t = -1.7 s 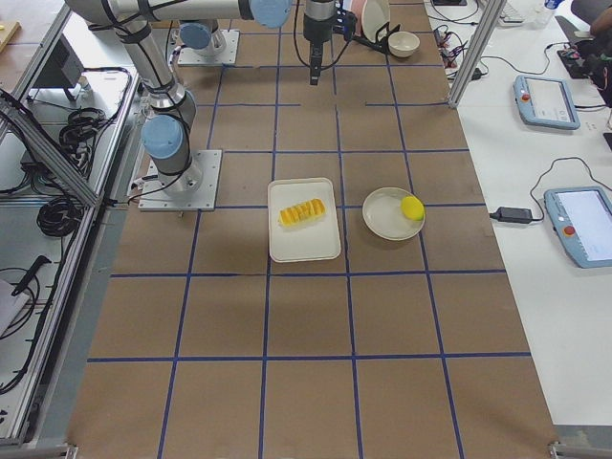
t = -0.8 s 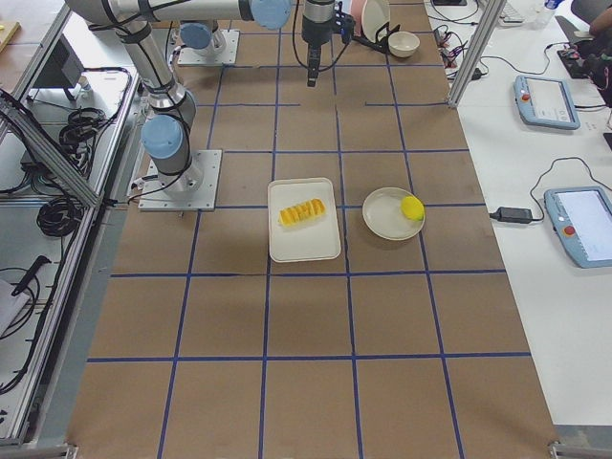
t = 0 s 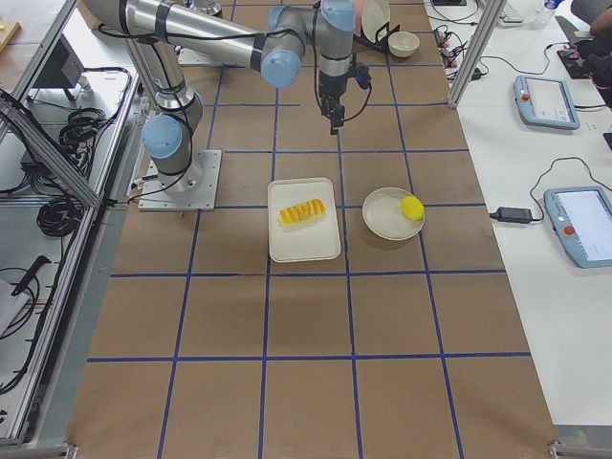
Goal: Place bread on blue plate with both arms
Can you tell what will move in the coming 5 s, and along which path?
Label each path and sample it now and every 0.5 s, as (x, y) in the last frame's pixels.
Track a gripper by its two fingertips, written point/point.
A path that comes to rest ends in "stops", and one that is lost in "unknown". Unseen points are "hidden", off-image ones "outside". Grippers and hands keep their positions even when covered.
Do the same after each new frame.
yellow ridged bread: (302, 212) (302, 212) (302, 212) (302, 212) (301, 211) (299, 210) (307, 190) (315, 169) (313, 135) (310, 100) (308, 82)
blue plate: (337, 9) (337, 9) (337, 9) (337, 9) (337, 9) (337, 9) hidden hidden hidden hidden (328, 33)
left gripper: (334, 135)/(339, 126) (329, 161)/(332, 152) (324, 187)/(325, 177) (320, 213)/(317, 202) (316, 214)/(313, 205) (312, 213)/(309, 205) (318, 192)/(315, 184) (324, 170)/(322, 162) (321, 135)/(320, 128) (317, 101)/(317, 95) (315, 83)/(316, 77)

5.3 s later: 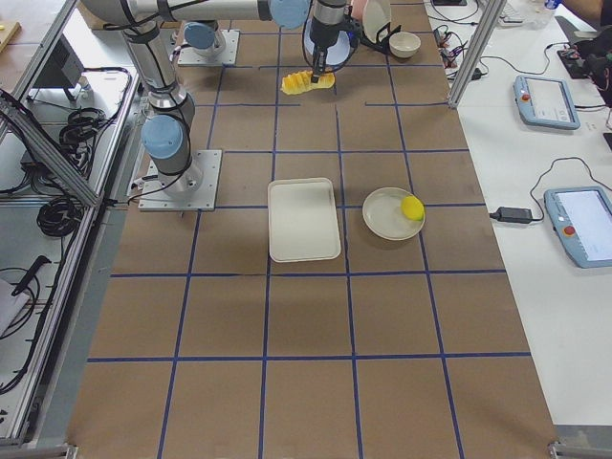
yellow ridged bread: (308, 82) (313, 86) (319, 90) (325, 93) (333, 89) (341, 85) (343, 88) (345, 91) (346, 94) stops
blue plate: (326, 44) (331, 56) (337, 68) (342, 80) (341, 91) (340, 100) stops
left gripper: (315, 83)/(316, 77) (321, 87)/(321, 81) (326, 91)/(327, 85) (332, 94)/(332, 89) (341, 89)/(341, 84) (347, 85)/(347, 80) (349, 88)/(349, 83) (350, 92)/(350, 86) (351, 94)/(351, 89) (352, 96)/(352, 91) (361, 87)/(361, 81)
right gripper: (329, 29)/(329, 25) (334, 40)/(334, 37) (339, 52)/(339, 48) (344, 64)/(344, 60) (344, 77)/(344, 73) (345, 87)/(345, 83) (346, 87)/(346, 84) (347, 88)/(347, 84) (348, 86)/(348, 82) (348, 84)/(348, 79) outside

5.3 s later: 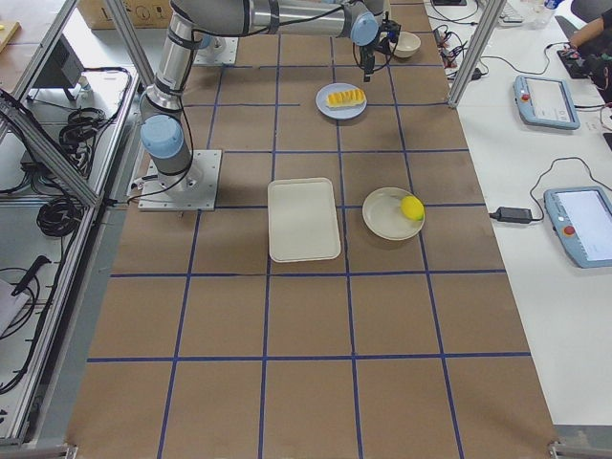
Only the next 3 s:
left gripper: (367, 81)/(367, 76) (361, 67)/(361, 62) (354, 53)/(355, 48) (347, 47)/(347, 42) (337, 50)/(338, 44) (338, 55)/(338, 49) (345, 68)/(346, 62)

